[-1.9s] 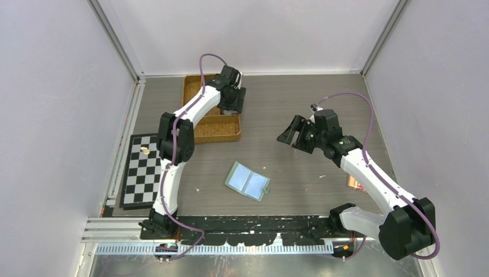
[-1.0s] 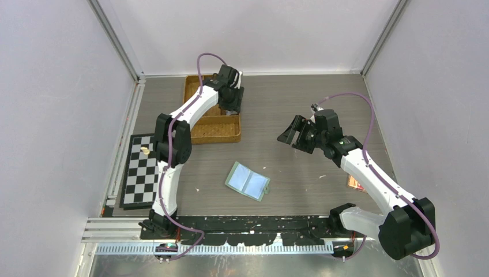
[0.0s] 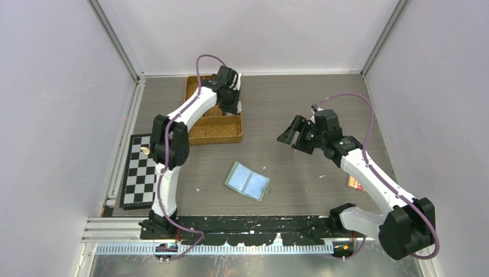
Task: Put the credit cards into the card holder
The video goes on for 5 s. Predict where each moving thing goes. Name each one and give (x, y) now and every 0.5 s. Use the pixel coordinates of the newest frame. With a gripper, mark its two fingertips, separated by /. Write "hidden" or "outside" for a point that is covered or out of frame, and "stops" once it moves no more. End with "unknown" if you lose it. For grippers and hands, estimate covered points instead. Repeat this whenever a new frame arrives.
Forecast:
grey card with black stripe: (231, 110) (231, 109) (235, 117) (253, 148) (260, 159) (259, 161) (258, 178) stops
robot's left gripper: (235, 113)/(238, 113) (226, 107)/(227, 107) (230, 114)/(231, 114) (244, 154)/(244, 154) (249, 159)/(249, 159) (239, 157)/(247, 162) (222, 167)/(237, 170) (229, 171)/(238, 171) (234, 179)/(234, 179) stops
robot's right gripper: (279, 139)/(292, 145) (279, 138)/(292, 145) (273, 133)/(285, 134) (267, 143)/(274, 142) (261, 159)/(264, 158) (261, 160)/(261, 160) (259, 178)/(259, 178) (256, 179)/(257, 179) stops

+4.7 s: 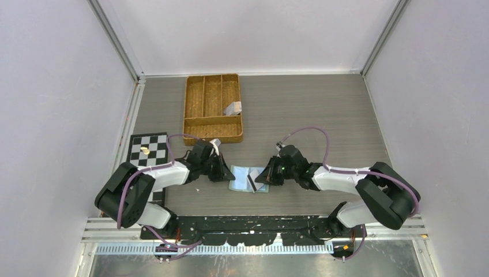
grey card with black stripe: (257, 181) (254, 179) (251, 176) stops
robot's right gripper: (256, 181)/(256, 181) (255, 181)/(255, 181) (251, 177)/(251, 177) (248, 174)/(252, 176) (250, 172)/(257, 175) (255, 176)/(256, 176) stops

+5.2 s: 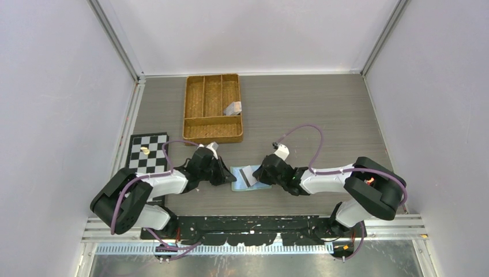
grey card with black stripe: (249, 176) (250, 177) (249, 176) (251, 177) (250, 177) (249, 177) (249, 178) (248, 178) (250, 180) (254, 184) (254, 184)
robot's left gripper: (235, 179)/(236, 179) (236, 180)/(237, 180) (237, 181)/(237, 180) (234, 185)/(239, 183) (232, 188)/(235, 186) stops
robot's right gripper: (255, 174)/(255, 174) (256, 174)/(257, 174) (255, 174)/(256, 174) (251, 174)/(259, 175) (253, 176)/(260, 177) (253, 178)/(258, 178) (253, 178)/(257, 178) (252, 179)/(256, 178) (252, 181)/(258, 180) (253, 188)/(260, 187) (254, 189)/(261, 189)

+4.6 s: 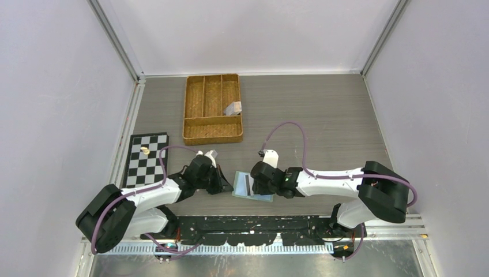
robot's right gripper: (253, 188)/(260, 188) (254, 190)/(261, 190) (253, 192)/(259, 192) (253, 191)/(258, 191) (248, 190)/(253, 190) (245, 186)/(252, 186) (248, 180)/(255, 181) (246, 183)/(253, 183) (245, 182)/(251, 182) (256, 181)/(266, 181) (261, 185)/(271, 186)

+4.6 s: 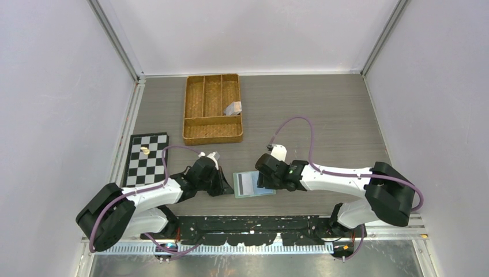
robot's right gripper: (259, 183)/(269, 183) (261, 185)/(271, 186) (255, 185)/(264, 185) (248, 183)/(257, 184) (255, 174)/(272, 173) (261, 181)/(272, 181) (262, 185)/(272, 186) (255, 184)/(264, 185) (249, 184)/(258, 185) (244, 183)/(252, 184) (242, 176)/(251, 177)

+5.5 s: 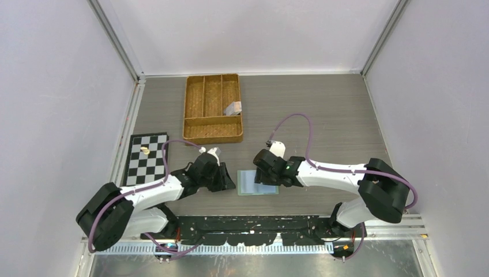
wicker divided tray: (213, 109) (213, 109) (213, 109) (213, 109) (215, 109) (218, 109) (221, 110) stops
grey card with black stripe: (233, 109) (233, 109) (233, 109) (233, 109) (234, 109) (237, 109) (240, 110) (241, 113) (242, 115) (245, 129) (251, 157)
robot's left gripper: (229, 187)/(234, 185) (217, 161)/(234, 158) (228, 110)/(246, 108) (230, 106)/(248, 106) (233, 110)/(250, 110) (236, 109)/(251, 109) (241, 109)/(247, 109) (240, 107)/(241, 107) (232, 104)/(232, 104) (242, 132)/(242, 132) (245, 154)/(246, 154)
robot's right gripper: (256, 179)/(267, 180) (271, 158)/(287, 162) (276, 149)/(295, 153) (278, 147)/(297, 152) (278, 147)/(296, 152) (278, 148)/(296, 152) (278, 148)/(296, 152) (278, 148)/(295, 152) (276, 148)/(294, 150) (264, 146)/(277, 144) (251, 156)/(257, 154)

